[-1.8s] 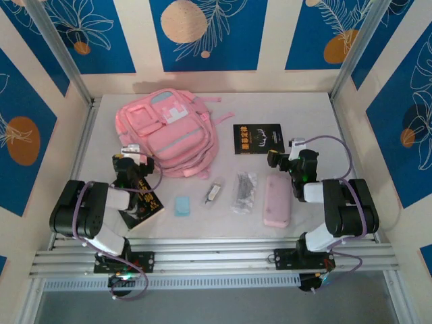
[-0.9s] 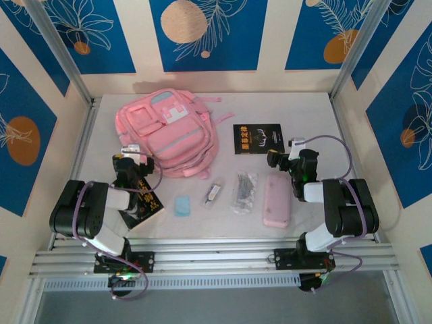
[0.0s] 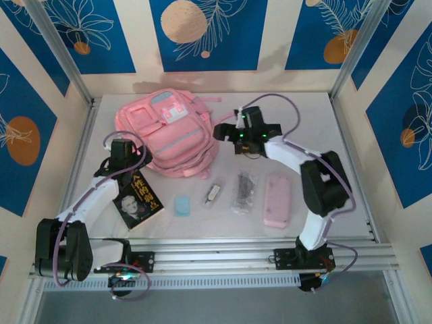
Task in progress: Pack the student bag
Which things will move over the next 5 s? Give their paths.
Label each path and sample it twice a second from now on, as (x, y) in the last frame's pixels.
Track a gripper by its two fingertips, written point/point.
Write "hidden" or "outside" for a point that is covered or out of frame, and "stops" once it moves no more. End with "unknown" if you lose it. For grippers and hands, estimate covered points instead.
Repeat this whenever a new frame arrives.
pink backpack: (168, 133) (166, 132) (178, 130) (209, 136) (207, 135) (211, 132) (215, 128) (210, 123) (203, 120) stops
black book with orange title: (259, 139) (259, 139) (259, 139) (263, 140) (263, 141) (269, 149) (275, 157) (278, 160) stops
robot's left gripper: (124, 165)/(145, 152) (137, 170)/(153, 154) (152, 154)/(168, 140) (162, 132)/(179, 121) (153, 131)/(173, 121) (165, 169)/(184, 156) (175, 140)/(192, 129) (176, 124)/(197, 119) (206, 158)/(221, 157) (208, 148)/(220, 148) (218, 146)/(219, 146)
robot's right gripper: (217, 131)/(233, 135) (205, 144)/(212, 147) (209, 143)/(210, 143) (197, 162)/(206, 167) (237, 138)/(247, 145) (247, 138)/(250, 141) (249, 140)/(249, 140) (232, 143)/(232, 143) (224, 135)/(225, 136) stops

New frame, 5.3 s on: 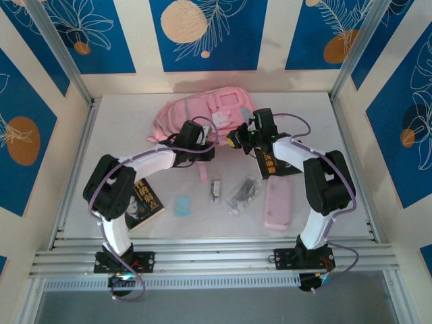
pink backpack: (204, 120) (217, 123) (219, 124) (219, 124) (218, 124) (219, 123) stops
robot's left gripper: (212, 152)/(212, 152) (176, 153)/(176, 153) (196, 153)/(199, 153) (189, 151)/(201, 149) (180, 155)/(193, 151) (185, 156)/(197, 153) (192, 143)/(203, 143) (196, 151)/(207, 151) (202, 150)/(209, 150) (201, 150)/(209, 151) (204, 151)/(204, 151)
robot's right gripper: (227, 138)/(227, 138) (242, 140)/(242, 140) (241, 137)/(244, 142) (227, 142)/(234, 151) (219, 149)/(224, 158) (222, 149)/(223, 151) (218, 137)/(219, 139) stops

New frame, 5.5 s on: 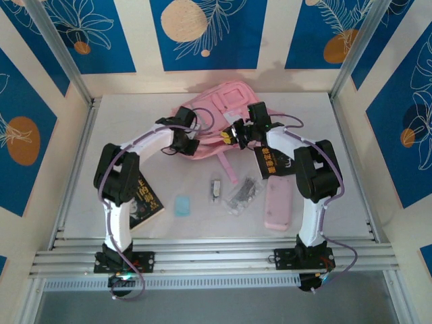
pink backpack: (219, 121) (221, 122) (223, 123) (224, 124) (223, 124) (222, 124) (207, 127) (221, 127) (230, 128) (228, 125) (217, 124)
robot's left gripper: (190, 151)/(190, 151) (185, 151)/(185, 151) (216, 151)/(216, 151) (226, 150)/(226, 150) (222, 156)/(222, 156) (183, 149)/(183, 149) (168, 161)/(169, 161) (209, 157)/(209, 157) (231, 146)/(231, 146) (233, 150)/(233, 150) (196, 145)/(196, 145)
robot's right gripper: (223, 135)/(224, 137) (227, 123)/(227, 125) (234, 118)/(241, 133) (229, 140)/(239, 159) (222, 146)/(224, 151) (226, 147)/(227, 148) (217, 138)/(218, 139) (240, 132)/(249, 143) (245, 148)/(257, 168) (241, 148)/(245, 155) (244, 148)/(245, 150)

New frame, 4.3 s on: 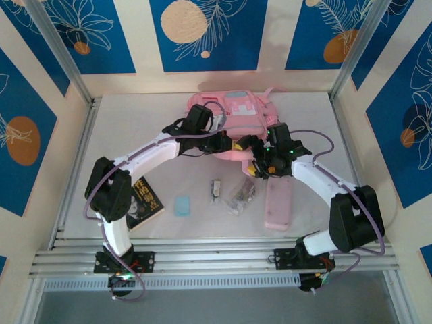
pink backpack: (233, 126) (221, 124) (210, 123) (198, 122) (192, 124) (185, 127) (180, 130) stops
black book with orange title: (281, 159) (281, 159) (281, 159) (281, 159) (281, 159) (281, 159) (278, 158) (260, 153) (249, 151) (247, 150) (244, 146)
robot's left gripper: (234, 148)/(234, 148) (219, 150)/(219, 150) (180, 137)/(180, 137) (147, 134)/(159, 132) (145, 136)/(161, 131) (209, 143)/(223, 141) (224, 146)/(238, 145) (231, 146)/(243, 145) (232, 142)/(241, 141) (232, 149)/(236, 149) (229, 150)/(233, 150)
robot's right gripper: (237, 147)/(248, 166) (245, 149)/(246, 151) (241, 148)/(243, 150) (219, 143)/(221, 144) (206, 146)/(217, 155) (274, 145)/(287, 160) (294, 157)/(305, 176) (281, 134)/(294, 147) (254, 139)/(267, 148) (253, 153)/(263, 160) (250, 138)/(257, 146)

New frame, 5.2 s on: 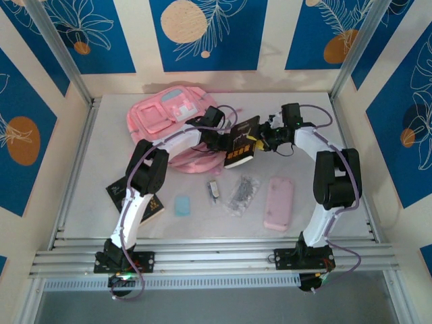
pink backpack: (178, 129) (177, 130) (176, 130) (176, 130) (176, 128) (182, 127) (186, 131) (188, 130) stops
black book with orange title: (242, 142) (248, 141) (253, 140) (255, 139) (258, 138) (253, 132) (231, 132) (214, 133) (209, 133) stops
robot's left gripper: (229, 150)/(233, 150) (228, 149)/(236, 149) (204, 135)/(217, 138) (184, 139)/(197, 148) (194, 145)/(194, 145) (195, 122)/(196, 122) (196, 114)/(196, 114) (195, 105)/(195, 105) (195, 107)/(195, 107) stops
robot's right gripper: (247, 137)/(252, 143) (244, 148)/(246, 150) (255, 143)/(257, 145) (256, 143)/(258, 145) (259, 142)/(262, 144) (253, 137)/(255, 139) (236, 138)/(238, 140) (208, 140)/(210, 142) (211, 136)/(213, 139) (217, 137)/(232, 144) (218, 148)/(231, 155)

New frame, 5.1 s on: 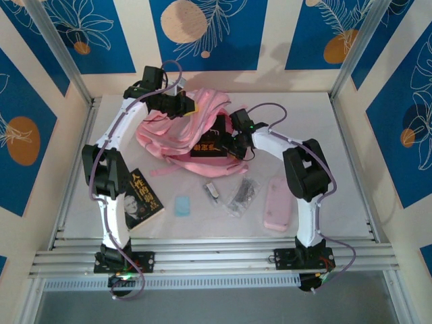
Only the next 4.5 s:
black book with orange title: (209, 135) (196, 132) (193, 131) (190, 130) (188, 129) (194, 127) (193, 129) hidden hidden hidden
robot's left gripper: (197, 110)/(197, 110) (196, 111)/(196, 111) (196, 112)/(196, 112) (196, 113)/(196, 113) (195, 113)/(195, 113) (192, 113)/(192, 113) (192, 117)/(192, 117) (191, 115)/(191, 115) (177, 130)/(190, 125) (145, 175)/(158, 168)
robot's right gripper: (217, 148)/(230, 154) (209, 144)/(214, 147) (202, 143)/(209, 147) (194, 141)/(197, 143) (187, 138)/(190, 141) (207, 132)/(208, 133) (198, 141)/(201, 143) (210, 130)/(221, 138) (213, 151)/(227, 155) (169, 187)/(181, 186)

